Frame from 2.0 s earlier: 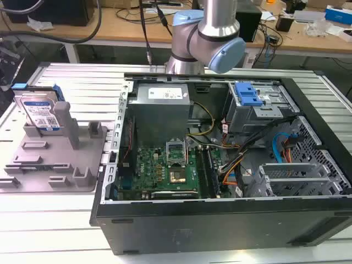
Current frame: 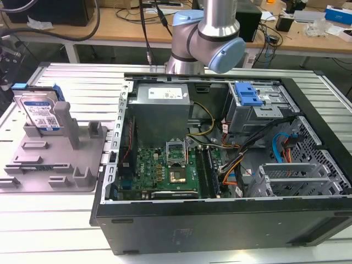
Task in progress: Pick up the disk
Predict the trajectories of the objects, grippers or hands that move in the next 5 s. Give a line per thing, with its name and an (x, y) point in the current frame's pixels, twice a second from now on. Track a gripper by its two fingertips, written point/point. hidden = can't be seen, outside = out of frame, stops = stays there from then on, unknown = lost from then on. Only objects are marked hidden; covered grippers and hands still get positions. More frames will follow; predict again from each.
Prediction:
gripper: (9, 94)/(0, 101) (9, 93)/(0, 101) (9, 92)/(0, 103) (11, 92)/(0, 104) (13, 93)/(0, 106) (15, 94)/(0, 107) (18, 95)/(0, 108) (19, 95)/(0, 110) (18, 95)/(1, 111) (19, 95)/(3, 112) (21, 95)/(5, 112)

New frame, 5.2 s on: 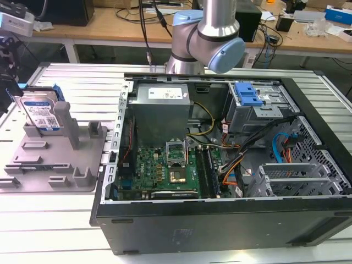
gripper: (22, 95)/(6, 112) (25, 92)/(10, 109) (28, 89)/(14, 105) (31, 86)/(18, 102) (34, 83)/(21, 97) (36, 77)/(23, 90) (39, 72)/(25, 84) (35, 71)/(22, 82) (26, 72)/(14, 84) (25, 72)/(12, 85) (24, 73)/(11, 86)

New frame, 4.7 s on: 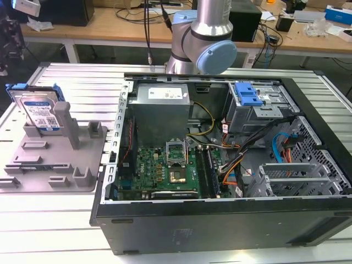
gripper: (24, 72)/(12, 85) (24, 74)/(11, 86) (24, 76)/(11, 89) (25, 79)/(13, 91) (26, 81)/(15, 94) (27, 83)/(17, 96) (27, 84)/(18, 97) (28, 85)/(19, 98) (28, 86)/(20, 100) stops

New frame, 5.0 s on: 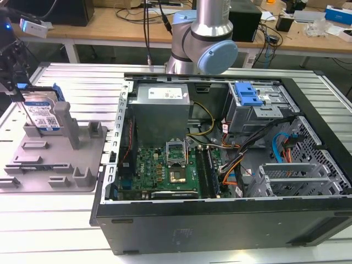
gripper: (29, 88)/(21, 102) (29, 89)/(22, 103) (30, 90)/(22, 103) (29, 93)/(24, 103) (28, 96)/(25, 103) (28, 97)/(25, 103) (28, 97)/(25, 104) (28, 97)/(26, 104) (28, 97)/(25, 103) (27, 95)/(24, 101) (26, 93)/(23, 100)

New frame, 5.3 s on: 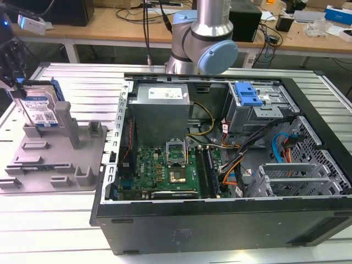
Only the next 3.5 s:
hard disk in blue caddy: (37, 104) (35, 99) (31, 90) (28, 82) (23, 72) (20, 63) (16, 55) (13, 46)
gripper: (25, 92)/(23, 98) (22, 85)/(19, 92) (17, 75)/(14, 82) (12, 65)/(9, 71) (6, 53)/(2, 60) (4, 43)/(1, 49) (2, 32)/(0, 38) (0, 21)/(0, 27)

